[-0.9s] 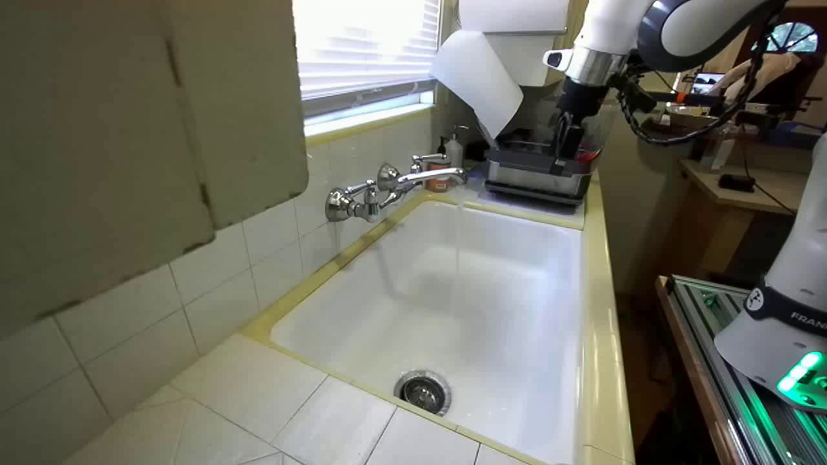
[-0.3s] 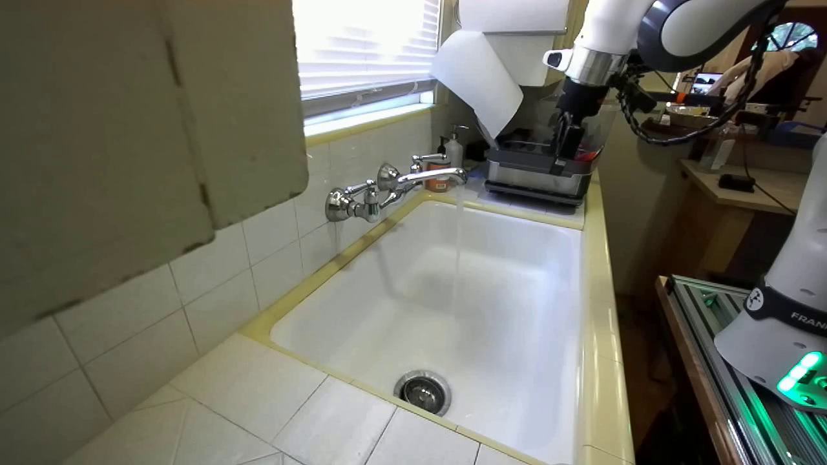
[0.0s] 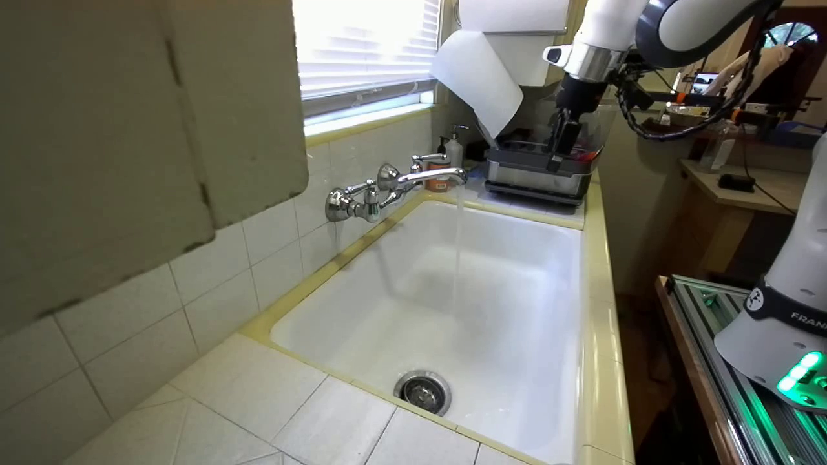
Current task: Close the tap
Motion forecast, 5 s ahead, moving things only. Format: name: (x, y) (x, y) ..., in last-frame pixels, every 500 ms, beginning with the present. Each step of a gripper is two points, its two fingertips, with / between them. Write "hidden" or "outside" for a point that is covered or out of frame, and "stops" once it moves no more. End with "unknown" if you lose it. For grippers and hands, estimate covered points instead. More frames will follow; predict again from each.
gripper: (549, 153)/(550, 171) (525, 136)/(515, 145) (505, 140)/(487, 147) (484, 149)/(465, 155) (463, 156)/(455, 158) (449, 163)/(448, 163) (444, 165)/(444, 165) (442, 163)/(442, 163) (434, 160)/(434, 160) stops

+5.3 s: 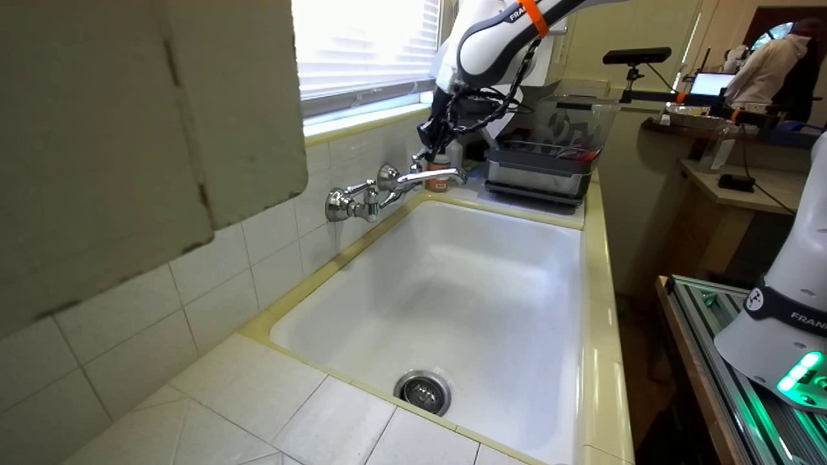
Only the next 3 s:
gripper: (429, 160)/(428, 160) (431, 155)/(430, 155) (447, 152)/(446, 152) (470, 149)/(460, 152) (491, 140)/(474, 146) (505, 135)/(492, 143) (514, 131)/(506, 139)

